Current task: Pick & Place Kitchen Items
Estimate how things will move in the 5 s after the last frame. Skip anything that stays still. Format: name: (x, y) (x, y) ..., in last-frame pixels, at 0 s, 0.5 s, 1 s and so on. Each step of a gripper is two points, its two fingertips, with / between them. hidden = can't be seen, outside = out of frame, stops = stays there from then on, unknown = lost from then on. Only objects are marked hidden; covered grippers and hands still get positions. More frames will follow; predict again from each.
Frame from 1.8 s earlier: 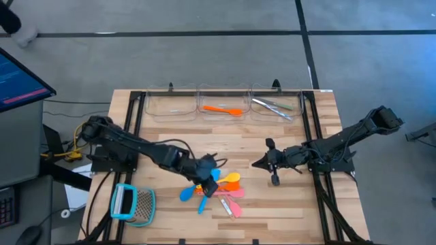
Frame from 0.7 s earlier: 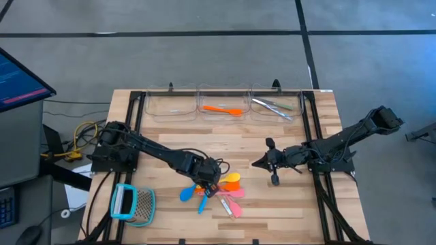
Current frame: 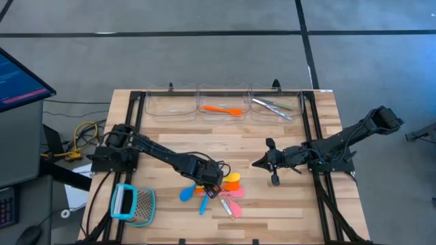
blue spatula: (208, 191) (208, 191) (209, 187) (210, 182) (212, 177) (208, 149) (209, 125) (224, 135) (238, 144) (219, 141) (217, 140)
robot's left gripper: (207, 180)/(211, 186) (208, 181)/(212, 186) (211, 182)/(212, 184) (214, 178)/(215, 179) (216, 175)/(216, 175) (213, 146)/(213, 146) (213, 114)/(213, 114) (228, 114)/(228, 114) (242, 144)/(242, 144) (222, 141)/(222, 141) (220, 141)/(220, 141)
robot's right gripper: (252, 165)/(252, 165) (252, 165)/(252, 165) (252, 165)/(252, 165) (252, 165)/(252, 165) (253, 165)/(253, 165) (253, 165)/(253, 165) (252, 165)/(252, 165) (249, 152)/(249, 152) (248, 149)/(248, 148) (238, 152)/(238, 152) (225, 152)/(225, 151)

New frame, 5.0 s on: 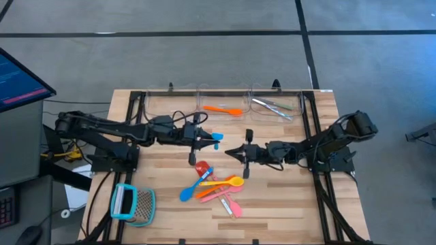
blue spatula: (217, 140) (217, 140) (220, 140) (221, 140) (221, 140) (220, 138) (219, 135) (226, 128) (225, 107) (223, 97) (223, 98)
robot's left gripper: (220, 141)/(220, 141) (220, 140)/(220, 141) (224, 141)/(224, 141) (224, 140)/(224, 141) (224, 140)/(224, 140) (224, 136)/(224, 137) (219, 129)/(219, 133) (210, 118)/(210, 126) (202, 120)/(202, 126) stops
robot's right gripper: (225, 152)/(225, 151) (222, 154)/(223, 147) (215, 154)/(216, 144) (215, 151)/(215, 146) (215, 145)/(215, 144) (215, 145)/(215, 144) (217, 144)/(217, 143) (225, 134)/(225, 133) (230, 108)/(230, 108) (231, 99)/(231, 98) (229, 104)/(229, 103)

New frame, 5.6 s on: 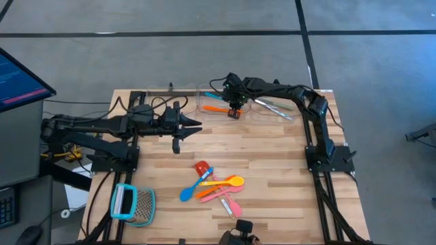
blue spatula: (223, 99) (223, 104) (222, 111) stops
robot's left gripper: (202, 124)/(203, 128) (202, 125)/(202, 128) (202, 125)/(202, 129) (202, 128)/(202, 131) (201, 143)/(201, 145) (202, 142)/(202, 143) (195, 157)/(195, 157) (203, 167)/(203, 167) (201, 188)/(201, 188) (197, 188)/(197, 190) (190, 180)/(194, 185)
robot's right gripper: (231, 105)/(231, 105) (229, 106)/(230, 103) (237, 96)/(237, 94) (243, 111)/(243, 111) (244, 144)/(244, 144) (250, 172)/(250, 172) stops

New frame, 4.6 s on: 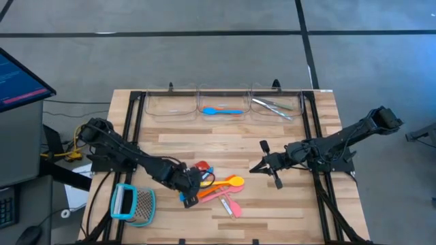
blue spoon: (195, 186) (195, 186) (195, 186) (195, 186) (195, 186) (194, 187) (192, 183) (189, 161) (185, 134) (176, 105) (171, 98)
robot's left gripper: (194, 186)/(195, 189) (192, 180)/(196, 186) (194, 181)/(197, 187) (196, 182)/(199, 188) (196, 183)/(199, 188) (197, 187)/(197, 188) (193, 183)/(193, 184) (195, 165)/(195, 166) (190, 133)/(190, 133) (179, 100)/(179, 100) (173, 95)/(173, 96)
robot's right gripper: (250, 172)/(250, 172) (250, 172)/(250, 172) (250, 172)/(250, 172) (250, 172)/(250, 172) (250, 172)/(250, 172) (250, 172)/(250, 172) (250, 172)/(250, 172) (250, 172)/(250, 172) (250, 172)/(250, 172) (246, 160)/(246, 160) (245, 150)/(245, 150)

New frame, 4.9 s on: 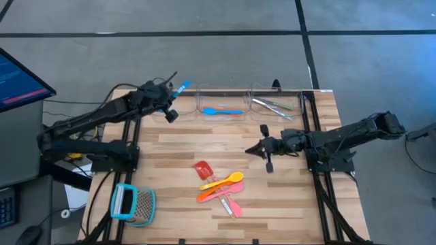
blue spoon: (172, 97) (170, 101) (170, 99) (174, 105) stops
robot's left gripper: (175, 96)/(175, 96) (171, 100)/(171, 101) (172, 99)/(172, 99) (175, 105)/(175, 105) (177, 107)/(177, 107) (178, 105)/(178, 106) (175, 100)/(178, 104) (174, 88)/(175, 90) (180, 92)/(180, 92) (195, 125)/(195, 125) (207, 145)/(207, 145)

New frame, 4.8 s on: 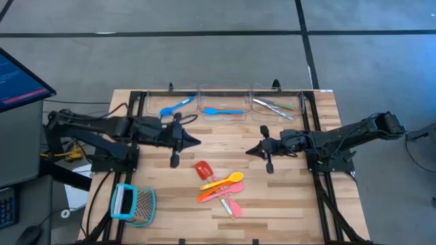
robot's left gripper: (201, 142)/(201, 142) (215, 154)/(215, 154) (219, 157)/(219, 157) (228, 169)/(228, 169) (222, 174)/(222, 174) (222, 174)/(222, 176) (222, 176)/(223, 183) (222, 177)/(223, 184) (221, 179)/(223, 185) stops
robot's right gripper: (246, 153)/(246, 153) (246, 154)/(246, 154) (246, 154)/(246, 154) (246, 156)/(246, 156) (248, 160)/(248, 160) stops

